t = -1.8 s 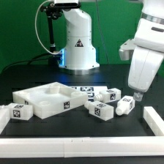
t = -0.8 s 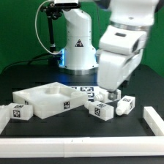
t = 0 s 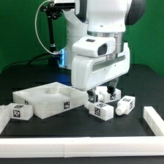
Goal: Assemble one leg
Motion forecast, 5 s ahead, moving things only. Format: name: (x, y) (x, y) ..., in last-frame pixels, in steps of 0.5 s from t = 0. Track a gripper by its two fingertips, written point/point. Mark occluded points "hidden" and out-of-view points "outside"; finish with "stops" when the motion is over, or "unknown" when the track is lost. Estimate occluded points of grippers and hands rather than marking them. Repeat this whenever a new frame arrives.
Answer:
white table leg: (100, 110) (100, 110) (100, 110) (110, 95) (123, 83) (134, 83) (140, 90) (140, 94) stops
gripper: (96, 101)/(110, 93) (94, 111)/(108, 103) (96, 113)/(105, 108) (98, 104)/(104, 100) (128, 82)/(136, 80) (131, 82)/(139, 81) (138, 92)/(145, 90) (138, 94)/(145, 92) (128, 80)/(146, 76) (127, 81)/(145, 77) (122, 81)/(145, 82)

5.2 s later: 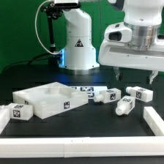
white table leg: (126, 105) (126, 105) (129, 106) (132, 107) (123, 96) (114, 85) (99, 78) (96, 82) (100, 90) (101, 91) (100, 92)
gripper: (122, 80)/(146, 83) (120, 92)/(143, 96) (124, 103)/(146, 107) (130, 104)/(140, 105) (114, 87)/(123, 88) (110, 78)/(119, 79) (96, 77)/(105, 78) (95, 79)/(103, 80) (99, 88)/(107, 90) (99, 90)/(108, 91) (84, 84)/(104, 85)

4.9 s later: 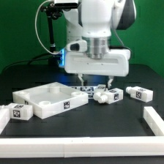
white square tabletop: (50, 99) (50, 99) (50, 99) (50, 99) (50, 99) (50, 99) (50, 99) (51, 99) (54, 99) (56, 96) (76, 95)
gripper: (89, 87)/(107, 88) (78, 72)/(99, 72) (77, 74)/(99, 73) (52, 82)/(73, 79) (48, 85)/(67, 81) (19, 93)/(39, 88) (16, 98)/(37, 93) (19, 102)/(35, 97) (26, 100)/(28, 99) (27, 97)/(28, 97) (41, 86)/(43, 86)

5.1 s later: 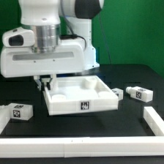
white square tabletop: (80, 95) (95, 114) (105, 117) (115, 121) (117, 122) (119, 123) (121, 124) stops
gripper: (44, 90)/(46, 90) (59, 104)/(61, 104) (60, 106)/(62, 106) (76, 115)/(78, 115) (82, 119)/(84, 119) (75, 114)/(94, 115) (91, 97)/(118, 97) (110, 93)/(133, 91) (128, 88)/(148, 85) (140, 79)/(158, 79) (135, 82)/(153, 83)

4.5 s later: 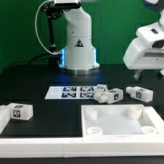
white table leg: (140, 94) (140, 94) (140, 94) (140, 94) (140, 94) (139, 91) (132, 78) (126, 79) (133, 73) (128, 84) (126, 92)
gripper: (140, 79)/(158, 79) (135, 82)/(153, 83) (138, 85)/(156, 85) (140, 87)/(157, 88) (136, 93)/(153, 94) (140, 93)/(147, 94) (130, 78)/(140, 78) (122, 79)/(132, 78) (127, 71)/(139, 69) (120, 79)/(132, 77) (116, 84)/(129, 84)

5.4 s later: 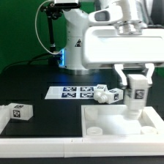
white table leg: (136, 95) (142, 102) (149, 108) (153, 111) (150, 113) (148, 114) (149, 114) (149, 114) (149, 114) (150, 115) (150, 115)
white square tabletop: (121, 124) (121, 124) (121, 124) (121, 124) (119, 124) (117, 124) (117, 124) (119, 123) (120, 123) (121, 124) (121, 124)
gripper: (135, 88)/(148, 87) (138, 91)/(151, 90) (142, 101)/(155, 100) (147, 102)/(160, 101) (143, 107)/(156, 106) (137, 109)/(158, 107) (141, 108)/outside (134, 112)/outside (142, 110)/(157, 108) (144, 109)/(156, 111) (150, 109)/(159, 113)

